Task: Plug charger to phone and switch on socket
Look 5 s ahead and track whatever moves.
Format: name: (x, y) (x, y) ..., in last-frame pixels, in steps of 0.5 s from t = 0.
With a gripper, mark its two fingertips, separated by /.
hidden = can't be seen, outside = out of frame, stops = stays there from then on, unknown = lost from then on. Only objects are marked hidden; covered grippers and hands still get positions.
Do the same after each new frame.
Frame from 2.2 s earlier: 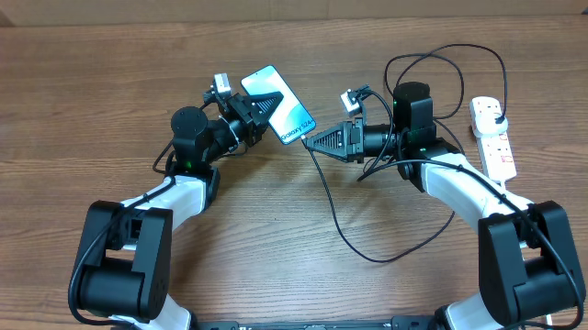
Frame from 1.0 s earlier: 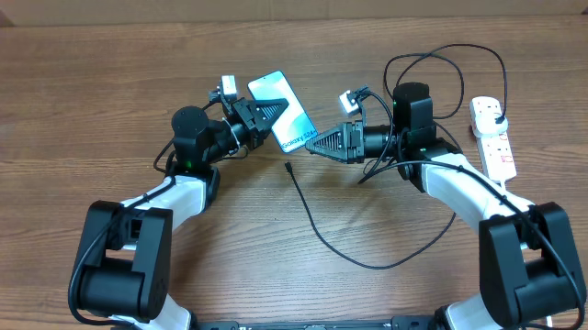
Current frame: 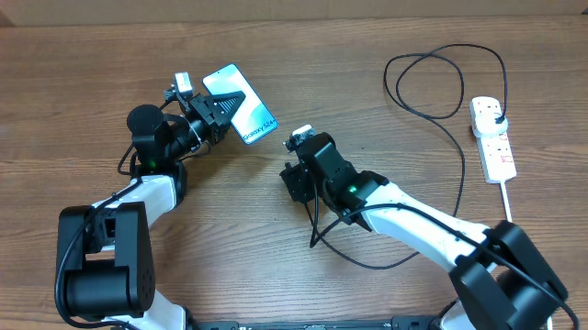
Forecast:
Galaxy phone with blue screen: (240, 104) (240, 104) (240, 104) (241, 105) (241, 106) (241, 110) (260, 109) (275, 109) (282, 108) stops
robot's left gripper: (244, 96)/(244, 96) (244, 96)/(244, 96) (244, 96)/(244, 96) (244, 98)/(244, 97) (244, 98)/(244, 97) (243, 102)/(243, 101) (274, 109)/(275, 109) (275, 100)/(274, 99) (287, 101)/(287, 101) stops
robot's right gripper: (286, 175)/(310, 162) (286, 172)/(307, 159) (288, 174)/(303, 165) (281, 176)/(295, 167) (296, 172)/(296, 172) (305, 166)/(305, 166) (297, 183)/(297, 183) (307, 163)/(307, 163) (305, 155)/(305, 155) (305, 155)/(305, 155) (309, 152)/(309, 152)

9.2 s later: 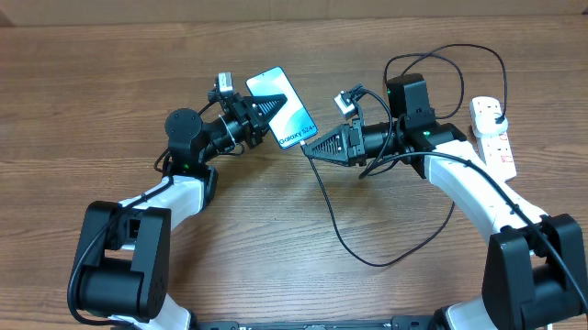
Galaxy phone with blue screen: (282, 107) (282, 107) (281, 107) (281, 107) (282, 109) (283, 110) (283, 110) (282, 112) (274, 113) (238, 106) (221, 104)
robot's left gripper: (287, 101)/(287, 100) (287, 101)/(287, 100) (287, 101)/(287, 100) (287, 101)/(287, 101) (288, 103)/(288, 102) (288, 104)/(288, 103) (290, 105)/(290, 104) (289, 104)/(289, 103) (285, 107)/(285, 107) (244, 96)/(244, 96) (222, 96)/(222, 96)
robot's right gripper: (307, 152)/(307, 152) (307, 153)/(307, 153) (307, 152)/(307, 152) (307, 152)/(307, 152) (308, 153)/(308, 153) (307, 152)/(307, 152) (307, 148)/(307, 148) (307, 147)/(308, 147) (338, 142)/(361, 137) (305, 169)/(337, 155) (288, 178)/(317, 161)

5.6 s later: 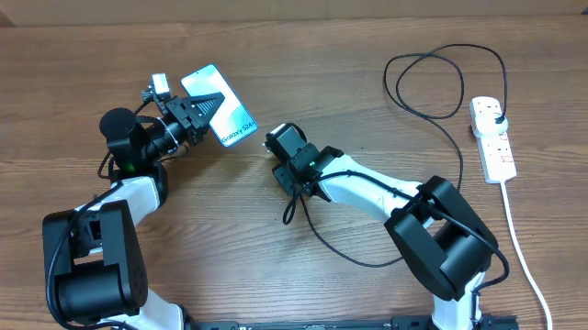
Galaxy phone with blue screen: (219, 105) (220, 105) (221, 107) (234, 107) (229, 105) (223, 107) (221, 109) (222, 109) (223, 110) (238, 105) (262, 106)
black charger cable: (397, 155) (398, 156) (411, 149) (414, 147) (413, 147) (413, 147) (412, 147) (410, 147) (401, 148) (399, 154) (402, 155)
robot's left gripper: (223, 98)/(223, 97) (223, 98)/(223, 98) (226, 100)/(226, 99) (258, 104)/(258, 103) (233, 98)/(233, 98) (225, 100)/(225, 100) (225, 102)/(226, 102) (226, 102)/(226, 101) (227, 102)/(227, 102) (245, 99)/(245, 98) (272, 100)/(272, 99)
robot's right gripper: (285, 174)/(301, 162) (292, 173)/(292, 173) (322, 137)/(322, 137) (324, 160)/(325, 159) (310, 136)/(348, 121) (317, 136)/(350, 128) (305, 138)/(329, 130) (315, 135)/(315, 134) (296, 136)/(296, 136) (299, 158)/(299, 158) (306, 162)/(306, 162)

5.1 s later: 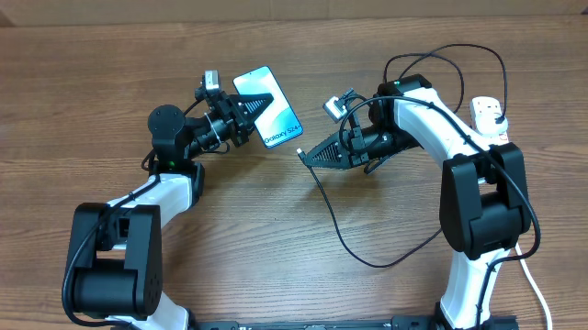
Galaxy phone with blue screen: (267, 106) (267, 108) (264, 108) (246, 103) (247, 105) (247, 105) (245, 103) (243, 101) (242, 100) stops
black charger cable: (402, 155) (400, 152) (397, 149) (390, 149) (389, 149) stops
robot's left gripper: (272, 100)/(272, 99) (273, 104)/(273, 104) (265, 100)/(265, 100) (250, 96)/(250, 95) (251, 97)/(251, 96) (251, 97)/(251, 97) (251, 97)/(251, 96) (248, 95)/(248, 94) stops
robot's right gripper: (306, 161)/(306, 161) (303, 152)/(303, 152) (295, 140)/(295, 140) (281, 145)/(281, 145) (277, 148)/(277, 148) (277, 148)/(277, 148) (276, 147)/(276, 147) (275, 144)/(275, 144) (274, 140)/(274, 140) (271, 136)/(271, 136) (270, 133)/(270, 133)

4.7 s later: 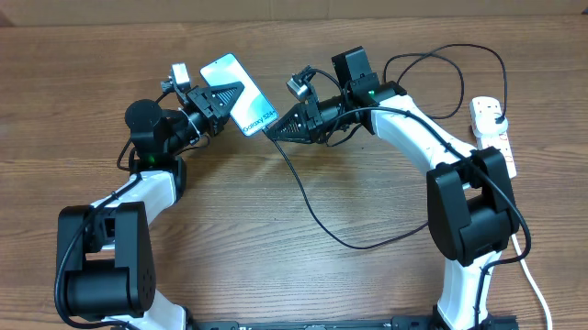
Galaxy phone with blue screen: (239, 94) (241, 98) (254, 110) (273, 131) (293, 157) (288, 148) (287, 159) (285, 162) (282, 168) stops
black charger cable: (386, 146) (387, 147) (390, 153) (396, 161) (402, 171) (399, 168) stops
robot's left gripper: (244, 88)/(244, 88) (247, 91)/(247, 91) (266, 105)/(266, 105) (277, 125)/(277, 124) (299, 151)/(299, 151) (291, 143)/(291, 143) (286, 154)/(287, 154) (284, 158)/(287, 157) (275, 163)/(283, 160) (267, 167)/(283, 161) (254, 169)/(279, 158)
robot's right gripper: (270, 134)/(271, 134) (271, 132)/(271, 132) (278, 133)/(283, 140) (311, 133)/(330, 135) (328, 135)/(358, 131) (330, 141)/(363, 137) (331, 144)/(364, 142) (331, 147)/(365, 145) stops

